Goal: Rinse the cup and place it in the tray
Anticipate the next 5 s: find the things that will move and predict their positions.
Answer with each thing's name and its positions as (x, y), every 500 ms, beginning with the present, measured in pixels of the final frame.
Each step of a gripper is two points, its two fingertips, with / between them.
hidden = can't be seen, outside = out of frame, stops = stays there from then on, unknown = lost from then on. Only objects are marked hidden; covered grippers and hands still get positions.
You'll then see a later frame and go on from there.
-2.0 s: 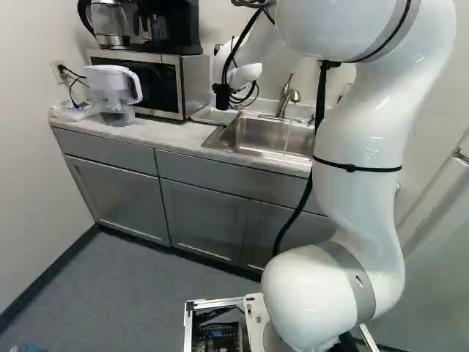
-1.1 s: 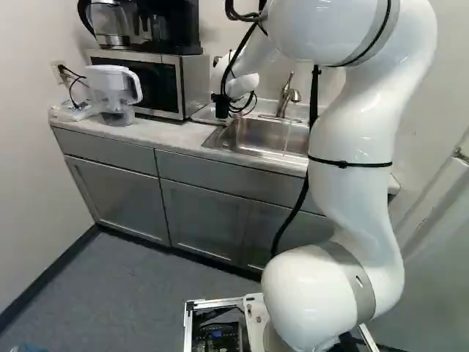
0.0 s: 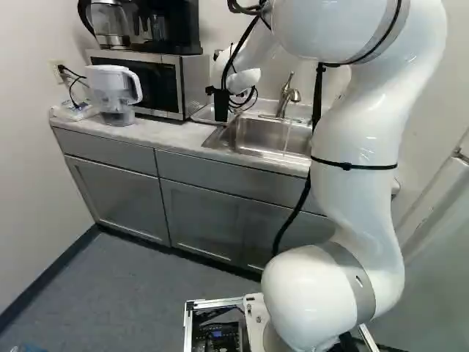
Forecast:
robot gripper: (208, 93)/(240, 96) (212, 86)/(245, 89) (215, 78)/(249, 81) (222, 74)/(256, 77) (233, 74)/(267, 77) (243, 73)/(277, 76) (252, 69)/(285, 72) (258, 62)/(291, 65) (261, 61)/(293, 64) (264, 61)/(295, 64) (266, 62)/(297, 64)

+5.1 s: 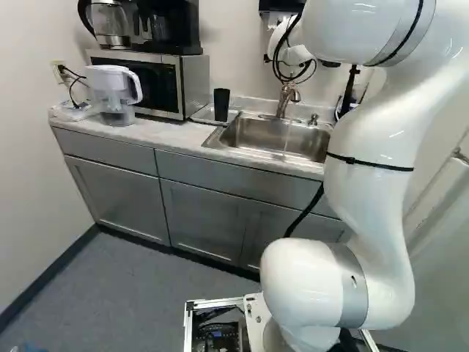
robot gripper: (267, 62)/(298, 65) (266, 62)/(297, 65) (265, 63)/(296, 65) (264, 64)/(295, 67) (264, 66)/(295, 69) (264, 66)/(295, 69) (263, 68)/(294, 71) (262, 71)/(294, 73) (261, 73)/(293, 76) (260, 74)/(293, 78) (259, 76)/(291, 80)

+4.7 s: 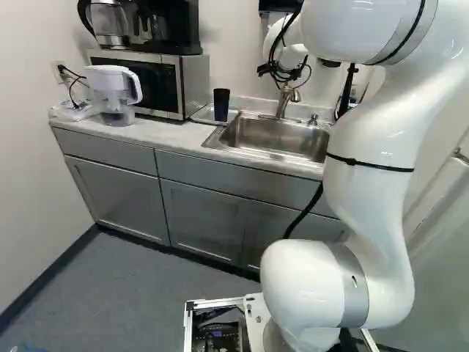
robot gripper: (260, 75)/(292, 78) (258, 77)/(291, 81) (255, 79)/(289, 84) (255, 84)/(289, 90) (258, 91)/(292, 97) (263, 96)/(298, 102) (269, 101)/(304, 106) (272, 104)/(308, 109) stops

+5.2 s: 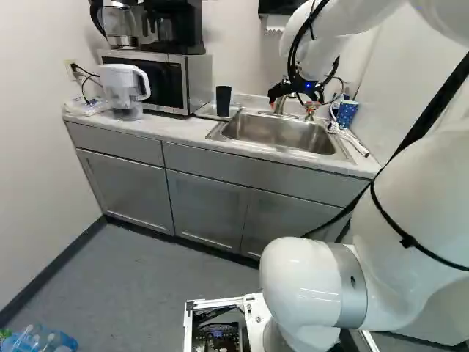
black cup: (224, 101) (225, 99) (227, 97) (229, 95) stops
robot gripper: (272, 104)/(308, 109) (272, 104)/(308, 109) (272, 104)/(308, 109) (272, 104)/(308, 109) (271, 105)/(307, 110) (270, 107)/(306, 112) (268, 108)/(304, 113) (265, 113)/(301, 119) (259, 123)/(295, 130) (253, 135)/(289, 143) (247, 147)/(285, 155)

